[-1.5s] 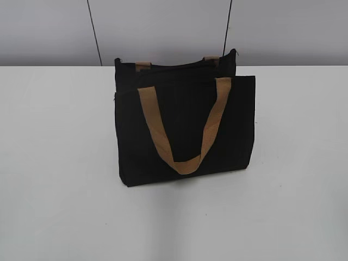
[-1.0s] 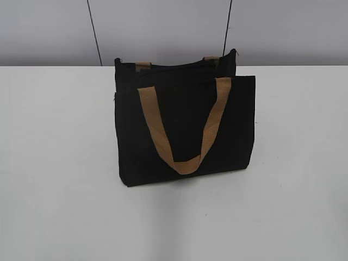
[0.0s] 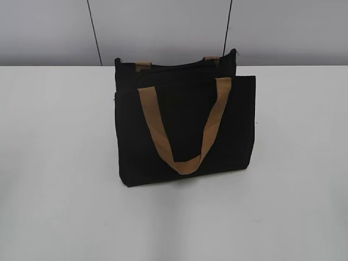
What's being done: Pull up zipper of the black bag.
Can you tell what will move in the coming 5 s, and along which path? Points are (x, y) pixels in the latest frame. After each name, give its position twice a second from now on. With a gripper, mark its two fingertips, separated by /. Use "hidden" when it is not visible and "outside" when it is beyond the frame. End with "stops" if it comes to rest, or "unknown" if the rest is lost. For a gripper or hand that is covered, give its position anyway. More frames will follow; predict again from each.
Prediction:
metal zipper pull with ring: hidden hidden hidden hidden hidden hidden hidden (98, 71) (109, 72) (122, 74) (126, 71)
robot's left gripper: outside outside (27, 93)/(42, 96) (84, 129)/(98, 134) (107, 128)/(121, 136) (123, 123)/(134, 132) (126, 129)/(127, 129) (104, 100)/(105, 100) (77, 49)/(77, 49) (86, 37)/(86, 38) (86, 27)/(87, 28)
robot's right gripper: outside outside outside outside outside outside outside outside outside outside (243, 135)/(254, 117)

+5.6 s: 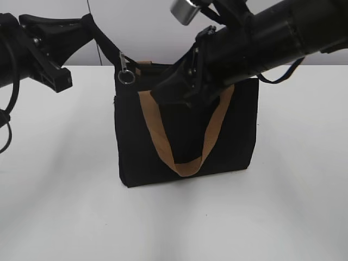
metal zipper pull with ring: (125, 71) (126, 71) (125, 70) (124, 70) (124, 70) (128, 72) (132, 74) (156, 70) (195, 67) (220, 66) (220, 69)
robot's left gripper: (87, 28)/(88, 29) (88, 29)/(88, 29) (88, 29)/(88, 30) (88, 29)/(88, 30) (85, 43)/(86, 44) (83, 74)/(83, 74) (70, 92)/(70, 92) (67, 95)/(68, 96) (66, 97)/(67, 97) (66, 97)/(67, 98) (56, 96)/(71, 101)
robot's right gripper: (154, 96)/(162, 82) (131, 94)/(140, 81) (122, 93)/(129, 84) (119, 87)/(127, 79) (124, 79)/(124, 79) (137, 71)/(137, 71) (143, 76)/(143, 76) (162, 72)/(162, 72) (204, 70)/(204, 70) (232, 68)/(232, 68) (220, 68)/(231, 66)

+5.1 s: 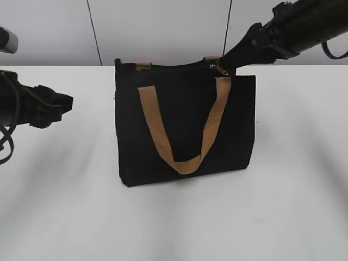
robot's left gripper: (49, 98)/(71, 105) (13, 111)/(41, 111) outside outside outside stops
robot's right gripper: (223, 64)/(236, 61) (241, 76)/(256, 69) (280, 106)/(299, 93) outside outside stops

